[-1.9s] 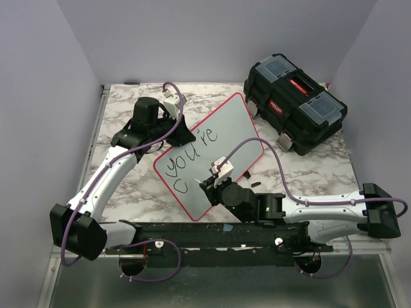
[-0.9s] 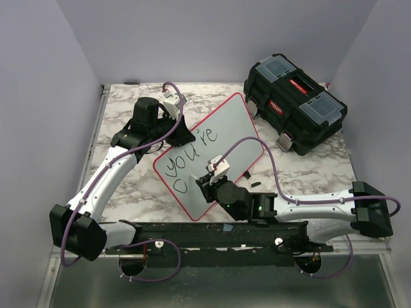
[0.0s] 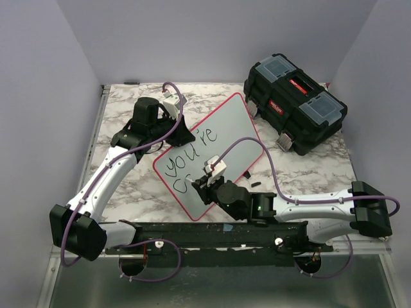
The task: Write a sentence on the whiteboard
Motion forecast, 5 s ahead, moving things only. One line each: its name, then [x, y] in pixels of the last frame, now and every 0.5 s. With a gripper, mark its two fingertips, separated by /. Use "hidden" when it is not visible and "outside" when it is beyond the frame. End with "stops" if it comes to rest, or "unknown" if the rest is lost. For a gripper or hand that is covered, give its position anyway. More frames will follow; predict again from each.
white marker pen: [196, 184] [198, 187] [200, 185] [200, 183] [200, 182] [202, 184] [209, 185] [211, 180] [219, 169] [216, 169] [209, 172]
robot's right gripper: [194, 181]/[195, 180] [196, 184]/[197, 183] [198, 182]/[199, 181] [197, 178]/[198, 177] [197, 178]/[198, 177] [200, 181]/[201, 180] [206, 182]/[207, 181] [209, 176]/[210, 175] [213, 167]/[215, 166] [213, 168]/[214, 167] [204, 170]/[206, 169]

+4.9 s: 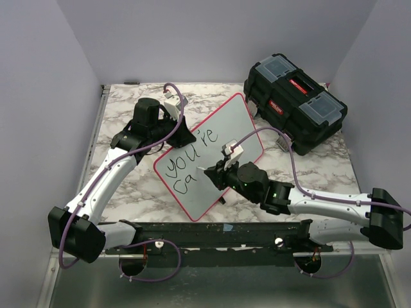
white marker pen: [209, 172] [207, 172] [210, 177] [214, 181] [211, 178] [206, 173] [209, 171] [212, 170] [212, 172] [208, 173] [208, 170]
robot's right gripper: [206, 170]/[207, 169] [203, 169]/[204, 168] [208, 175]/[209, 174] [212, 180]/[213, 179] [205, 172]/[206, 171] [203, 170]/[204, 169] [206, 166]/[208, 165] [209, 168]/[211, 167] [208, 171]/[210, 170] [204, 170]/[206, 169] [205, 169]/[206, 168]

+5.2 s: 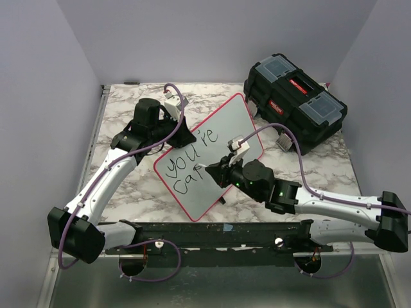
white marker pen: [210, 169] [220, 167] [220, 169] [219, 169] [217, 168] [214, 166] [213, 168] [214, 172] [217, 172] [216, 168] [215, 167]
robot's right gripper: [207, 167]/[208, 166] [217, 166]/[218, 165] [217, 167]/[219, 166] [216, 167]/[217, 166] [214, 164]/[215, 163] [211, 163]/[213, 163] [209, 166]/[211, 165] [212, 170]/[213, 170] [215, 169]/[216, 168] [213, 163]/[214, 162] [212, 162]/[213, 161]

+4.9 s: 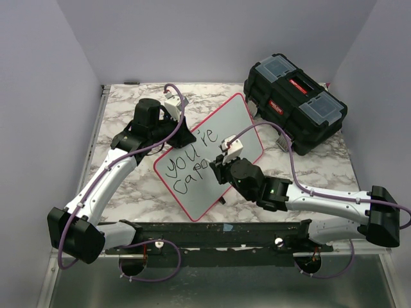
robot's right gripper: [212, 162]/[213, 161] [214, 165]/[215, 165] [216, 168]/[217, 167] [219, 166]/[221, 166] [214, 159]/[216, 158] [213, 156]/[215, 155] [214, 159]/[216, 158] [218, 166]/[220, 166] [217, 165]/[218, 164] [216, 161]/[217, 161] [218, 160]/[220, 159]

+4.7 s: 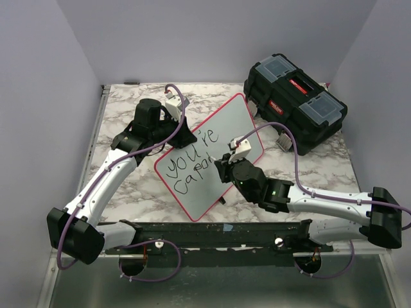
white marker pen: [219, 164] [220, 166] [222, 167] [222, 169] [221, 167] [220, 164] [221, 163] [224, 161] [226, 158] [223, 156] [224, 159]
robot's right gripper: [217, 160]/[218, 160] [219, 161]/[220, 160] [219, 163]/[221, 163] [218, 166]/[220, 165] [218, 164]/[220, 164] [217, 159]/[219, 159] [216, 160]/[218, 160] [222, 158]/[224, 157] [223, 153]/[224, 152] stops

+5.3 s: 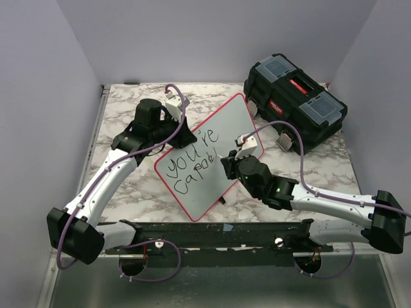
white marker pen: [225, 162] [229, 165] [233, 156] [230, 155] [229, 154] [230, 151] [230, 150] [228, 152] [232, 158] [234, 141] [238, 137]
robot's right gripper: [223, 158]/[224, 158] [226, 162]/[228, 162] [232, 151]/[233, 151] [229, 151]/[230, 151] [227, 150]/[228, 150] [229, 148]/[230, 148] [227, 146]/[228, 146] [224, 149]/[225, 149] [230, 157]/[231, 156] [232, 137]/[234, 137] [237, 137]/[238, 137]

